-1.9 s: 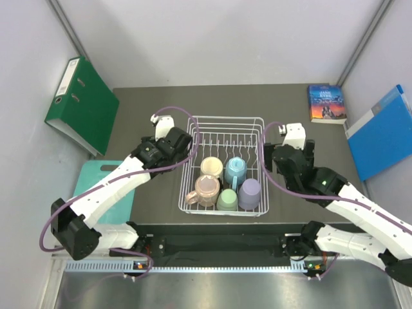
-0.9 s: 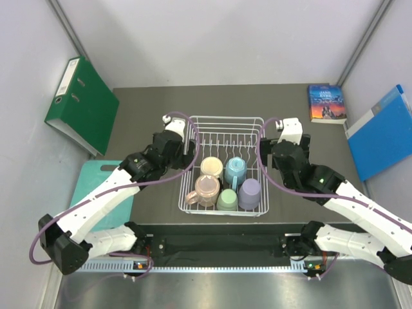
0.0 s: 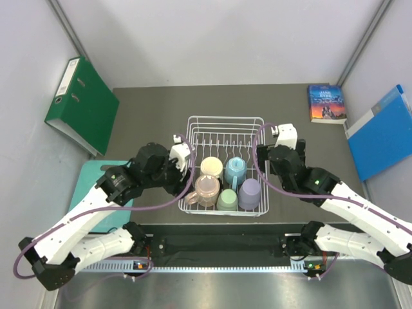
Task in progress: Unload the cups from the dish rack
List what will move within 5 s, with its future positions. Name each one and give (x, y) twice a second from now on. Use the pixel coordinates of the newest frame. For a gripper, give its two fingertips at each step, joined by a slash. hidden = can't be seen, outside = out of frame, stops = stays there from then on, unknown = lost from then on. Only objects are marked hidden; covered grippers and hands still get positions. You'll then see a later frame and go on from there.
pink mug: (205, 191) (205, 191) (205, 191) (208, 191) (211, 190) (207, 187) (201, 167) (207, 145) (231, 141) (235, 133) (245, 137)
purple cup: (249, 194) (249, 194) (249, 194) (250, 194) (250, 189) (250, 185) stops
robot's left gripper: (183, 177)/(194, 189) (186, 182)/(197, 194) (189, 186)/(198, 196) (191, 190)/(199, 199) (193, 199)/(198, 205) (194, 196)/(198, 200) (183, 179)/(187, 182) (194, 160)/(199, 162) (226, 159)/(230, 160) (234, 151)/(235, 152) (244, 159)/(246, 160)
robot's right gripper: (263, 157)/(289, 154) (265, 159)/(292, 157) (265, 161)/(291, 158) (265, 161)/(291, 158) (264, 161)/(290, 158) (264, 163)/(290, 160) (263, 163)/(289, 159) (261, 154)/(287, 150) (256, 133)/(275, 131) (253, 136)/(263, 135) (238, 138)/(244, 137)

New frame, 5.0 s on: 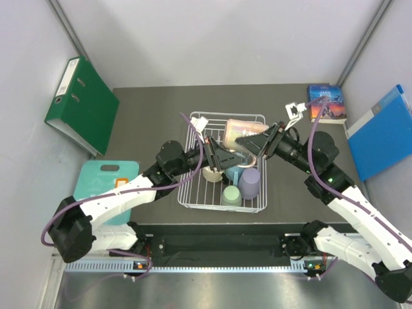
pink mug: (246, 138) (254, 138) (287, 121) (317, 139) (323, 148) (323, 146) (324, 142) (324, 142) hidden (324, 142) (324, 142)
robot's left gripper: (245, 160)/(246, 160) (243, 155)/(248, 156) (215, 139)/(226, 136) (194, 150)/(207, 146) (193, 151)/(206, 148) (192, 154)/(205, 151) (191, 155)/(205, 152) (184, 153)/(207, 149) (188, 154)/(210, 150) (212, 170)/(222, 168) (215, 178)/(223, 175)
robot's right gripper: (238, 138)/(243, 137) (245, 136)/(247, 135) (281, 113)/(285, 114) (316, 130)/(318, 131) (316, 136)/(318, 137) (318, 139)/(320, 140) (311, 128)/(323, 138) (307, 92)/(323, 107) (273, 121)/(295, 125) (273, 137)/(296, 139) (270, 142)/(293, 143)

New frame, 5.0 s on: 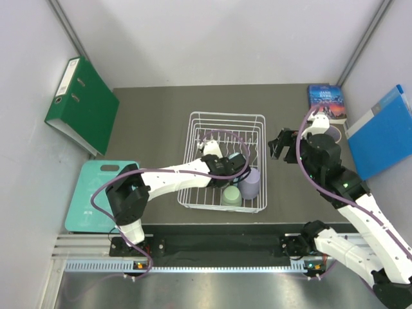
cream mug with black handle: hidden hidden (196, 137) (214, 151) (224, 155) (219, 139) (224, 139) (229, 145) (269, 132) (309, 167) (319, 169)
robot's left gripper: (215, 179)/(223, 175) (215, 177)/(218, 176) (207, 160)/(210, 159) (213, 168)/(216, 168) (223, 170)/(225, 171) (211, 151)/(214, 151) (224, 156)/(225, 156) (221, 161)/(225, 161) (196, 162)/(213, 157) (184, 173)/(205, 166) (183, 177)/(204, 170)
robot's right gripper: (270, 142)/(292, 143) (270, 145)/(293, 145) (271, 146)/(293, 146) (250, 144)/(263, 143) (238, 145)/(242, 143) (233, 150)/(240, 149) (220, 145)/(229, 143) (223, 149)/(223, 148) (258, 136)/(259, 136) (302, 161)/(303, 162) (310, 165)/(311, 166)

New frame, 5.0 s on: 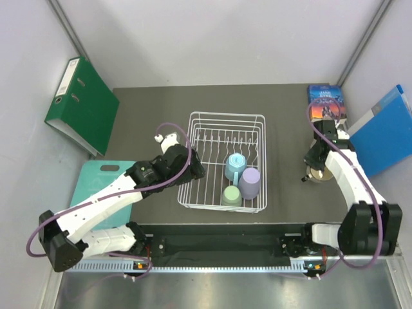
light blue mug: (236, 167) (236, 167) (236, 167) (236, 167) (236, 167) (236, 167) (240, 169) (238, 169) (238, 169) hidden (224, 131)
robot's left gripper: (182, 177)/(204, 171) (181, 180)/(203, 173) (183, 181)/(204, 175) (182, 180)/(205, 174) (192, 169)/(215, 168) (214, 169)/(232, 173) (222, 170)/(241, 175) (224, 170)/(242, 175) (226, 175)/(238, 179) (225, 176)/(228, 177) (219, 145)/(222, 146)
robot's right gripper: (311, 165)/(311, 166) (311, 163)/(312, 164) (311, 158)/(316, 161) (298, 131)/(313, 143) (267, 141)/(284, 148) (272, 149)/(290, 155) (273, 154)/(291, 159) (275, 155)/(293, 160) (275, 158)/(293, 163) (275, 158)/(294, 162) (271, 153)/(288, 156)

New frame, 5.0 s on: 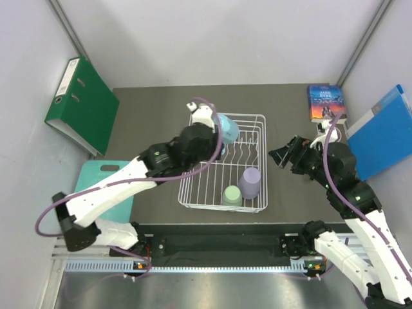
light blue mug: (224, 131) (230, 142) (245, 147) (253, 148) (284, 135) (296, 129) (295, 124) (298, 121) (299, 128) stops
robot's left gripper: (218, 144)/(222, 145) (230, 156)/(232, 156) (244, 165)/(244, 165) (252, 164)/(253, 164) (204, 152)/(221, 147) (192, 166)/(211, 160) (188, 170)/(207, 164) (186, 172)/(205, 166) (186, 175)/(206, 169) (186, 176)/(207, 170) (190, 172)/(212, 169)
robot's right gripper: (270, 152)/(287, 156) (258, 146)/(263, 146) (248, 146)/(250, 144) (246, 146)/(247, 145) (281, 127)/(284, 128) (290, 126)/(293, 128) (283, 120)/(286, 121) (291, 117)/(294, 119) (292, 129)/(294, 130) (287, 122)/(297, 128) (268, 91)/(286, 103)

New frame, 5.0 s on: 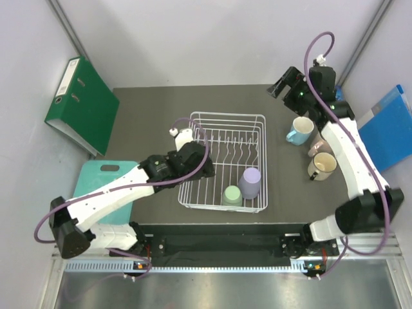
purple cup: (250, 183) (250, 183) (250, 183) (249, 183) (244, 170) (231, 142) (225, 149) (231, 152) (234, 151) (242, 130) (264, 87)
robot's left gripper: (190, 172)/(212, 169) (221, 166)/(245, 172) (241, 169)/(263, 178) (244, 173)/(260, 179) (239, 162)/(256, 168) (206, 136)/(224, 137) (215, 144)/(219, 140) (219, 148)/(220, 144) (221, 148)/(222, 144) (213, 143)/(219, 137) (186, 156)/(203, 145)
robot's right gripper: (268, 91)/(286, 103) (274, 129)/(294, 136) (277, 139)/(297, 145) (275, 146)/(295, 152) (277, 142)/(298, 147) (278, 138)/(296, 145) (263, 145)/(269, 147) (262, 144)/(266, 144) (239, 152)/(241, 151) (243, 134)/(244, 134) (256, 89)/(258, 90)

